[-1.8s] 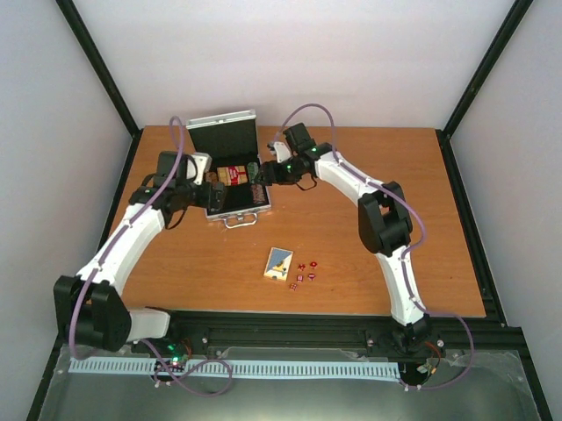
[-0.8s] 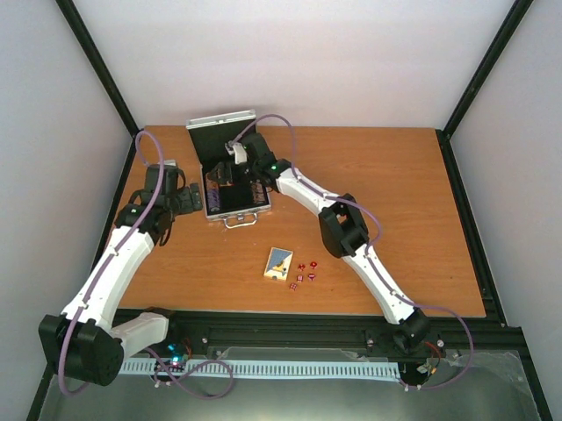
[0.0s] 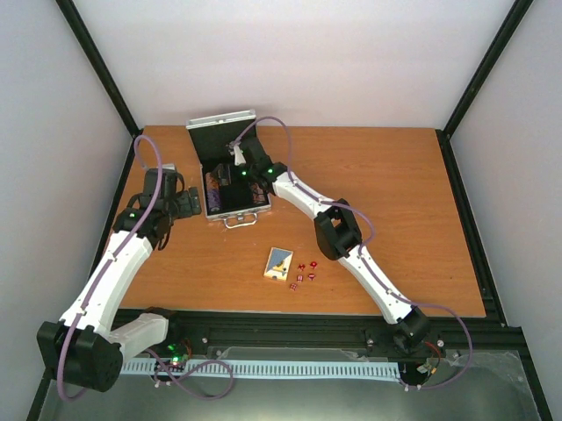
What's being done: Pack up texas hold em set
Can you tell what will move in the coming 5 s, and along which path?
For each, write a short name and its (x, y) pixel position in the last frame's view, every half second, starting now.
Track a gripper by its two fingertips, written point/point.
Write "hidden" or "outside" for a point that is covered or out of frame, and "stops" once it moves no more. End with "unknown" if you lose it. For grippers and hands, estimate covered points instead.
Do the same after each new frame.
aluminum poker case: (230, 170) (230, 170) (230, 170) (230, 170) (230, 170) (230, 170) (230, 170) (230, 171) (232, 181) (235, 193) (237, 194)
red and gold card deck: hidden hidden (233, 175) (233, 175) (233, 175) (233, 175) (233, 175) (233, 176) (234, 187) (236, 199) hidden
robot's left gripper: (157, 201)/(192, 195) (158, 201)/(193, 196) (158, 202)/(193, 197) (158, 204)/(193, 199) (160, 204)/(195, 199) (161, 205)/(196, 199) (163, 206)/(198, 199) (164, 206)/(198, 200) (165, 206)/(199, 200) (166, 210)/(200, 204) (167, 214)/(200, 207)
robot's right gripper: (212, 176)/(228, 174) (217, 177)/(233, 173) (221, 179)/(240, 172) (216, 179)/(235, 171) (220, 176)/(240, 172) (221, 178)/(241, 175) (230, 190)/(250, 183) (223, 209)/(242, 200) (230, 220)/(249, 211) (240, 237)/(259, 226) (221, 202)/(241, 190)

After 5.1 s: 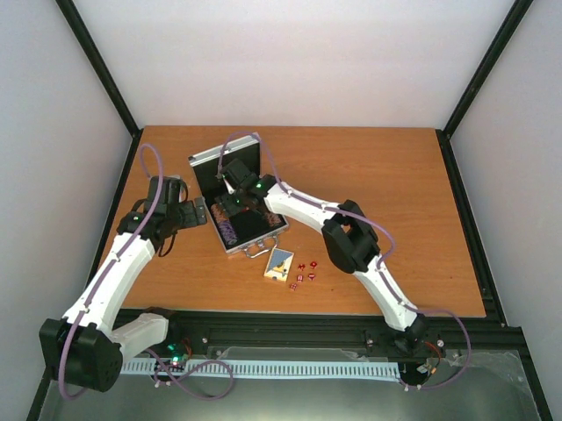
blue and white card deck: (279, 264) (279, 264) (279, 264) (279, 264) (279, 264) (279, 264) (278, 266) (278, 266) (275, 262) (253, 229) (245, 220)
robot's left gripper: (167, 214)/(200, 208) (165, 218)/(199, 212) (167, 219)/(201, 213) (171, 216)/(204, 211) (177, 210)/(210, 209) (188, 205)/(220, 206) (192, 205)/(222, 206) (192, 205)/(223, 206) (191, 204)/(222, 205) (189, 202)/(220, 203) (185, 194)/(218, 195)
robot's right gripper: (221, 206)/(240, 194) (227, 209)/(246, 195) (225, 209)/(247, 191) (257, 230)/(282, 210) (268, 248)/(300, 242) (261, 249)/(293, 251) (262, 259)/(294, 262) (265, 263)/(292, 266) (269, 263)/(289, 266) (241, 215)/(262, 222) (238, 208)/(256, 219)

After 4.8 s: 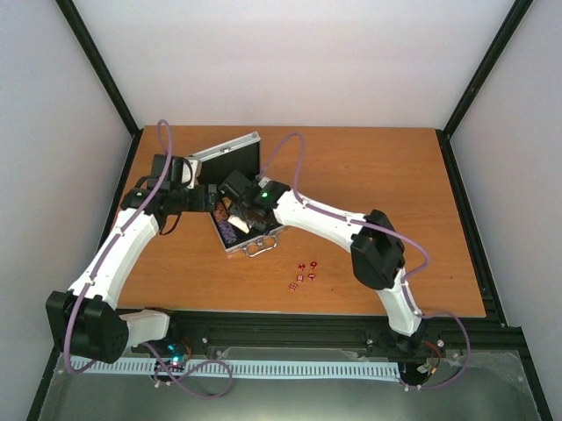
robot's right gripper: (237, 206)/(256, 216) (238, 208)/(255, 220) (241, 211)/(256, 225) (234, 210)/(260, 227) (228, 189)/(257, 196) (219, 208)/(247, 208) (230, 216)/(258, 210) (249, 208)/(280, 199) (300, 255)/(323, 249) (305, 265)/(325, 260) (309, 265)/(323, 261)

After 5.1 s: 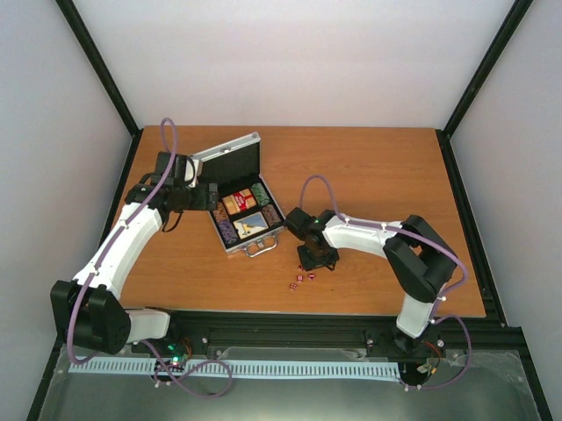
robot's right gripper: (310, 265)/(323, 262) (314, 264)/(318, 262) (286, 221)/(291, 220) (252, 207)/(257, 206) (246, 206)/(250, 205) (252, 207)/(257, 206) (248, 209)/(257, 207) (251, 203)/(266, 198) (290, 263)/(307, 256) (292, 269)/(308, 263) (296, 267)/(303, 264)

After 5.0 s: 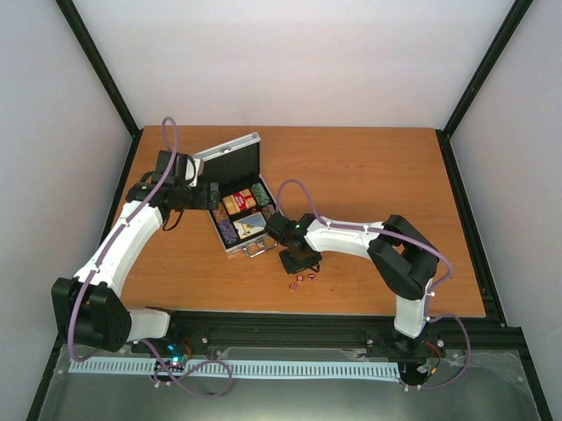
robot's right gripper: (296, 267)/(302, 264) (281, 243)/(287, 241) (258, 223)/(263, 221) (241, 210)/(247, 208) (247, 211)/(252, 209) (244, 212)/(252, 210) (242, 202)/(262, 195) (292, 252)/(322, 243) (305, 272)/(323, 266) (305, 274)/(319, 270) (307, 278)/(318, 275)

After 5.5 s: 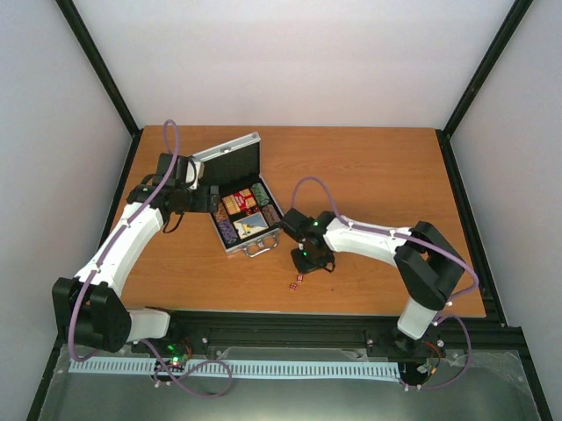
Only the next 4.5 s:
robot's right gripper: (306, 268)/(310, 266) (254, 223)/(259, 221) (234, 212)/(238, 210) (240, 215)/(244, 214) (236, 216)/(248, 212) (242, 213)/(260, 206) (291, 263)/(308, 255) (293, 277)/(306, 271) (301, 279)/(305, 277) (267, 237)/(271, 235)

